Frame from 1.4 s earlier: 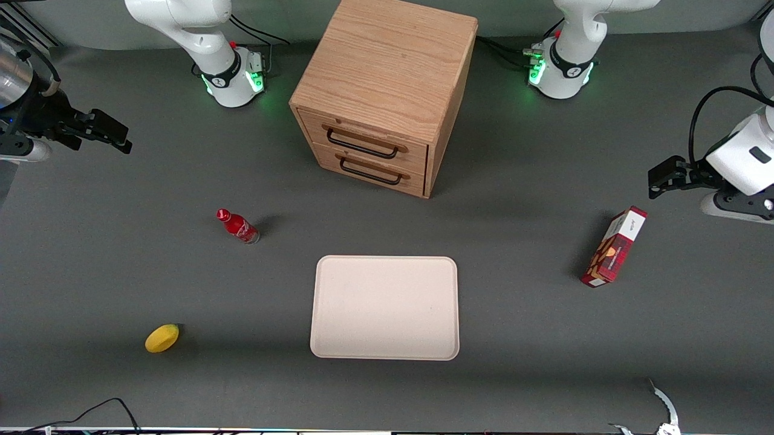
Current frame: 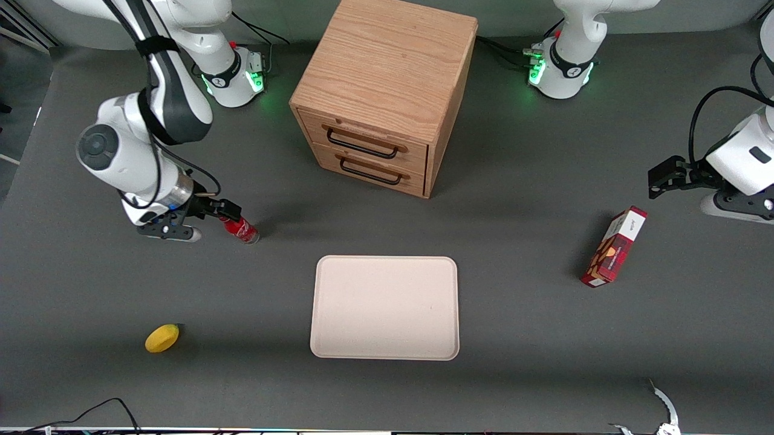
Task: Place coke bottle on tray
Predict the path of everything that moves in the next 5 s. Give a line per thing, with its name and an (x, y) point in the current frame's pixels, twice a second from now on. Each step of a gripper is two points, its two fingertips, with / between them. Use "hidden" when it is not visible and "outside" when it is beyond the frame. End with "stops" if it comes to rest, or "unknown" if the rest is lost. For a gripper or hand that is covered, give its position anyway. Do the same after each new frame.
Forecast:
red coke bottle: (239, 227) (239, 227) (239, 227) (223, 227) (222, 237) (273, 284) (311, 319) (320, 322) (324, 321) stops
gripper: (205, 216)/(237, 219) (212, 218)/(244, 220) (221, 219)/(236, 220) (211, 217)/(223, 218) (171, 211)/(186, 212) (250, 279)/(262, 283) (298, 310)/(308, 316) (305, 311)/(315, 317) (311, 308)/(321, 314) (308, 305)/(324, 315) (252, 269)/(291, 286)

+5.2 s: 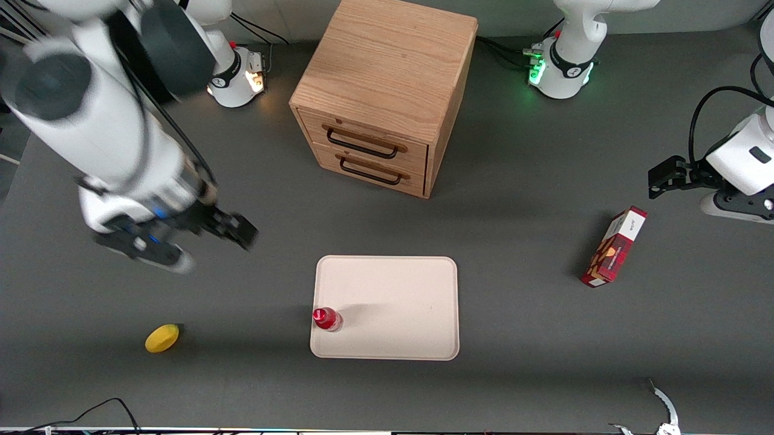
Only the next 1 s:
gripper: (207, 233)/(251, 247) (66, 163)/(114, 167) (102, 162)/(144, 165)

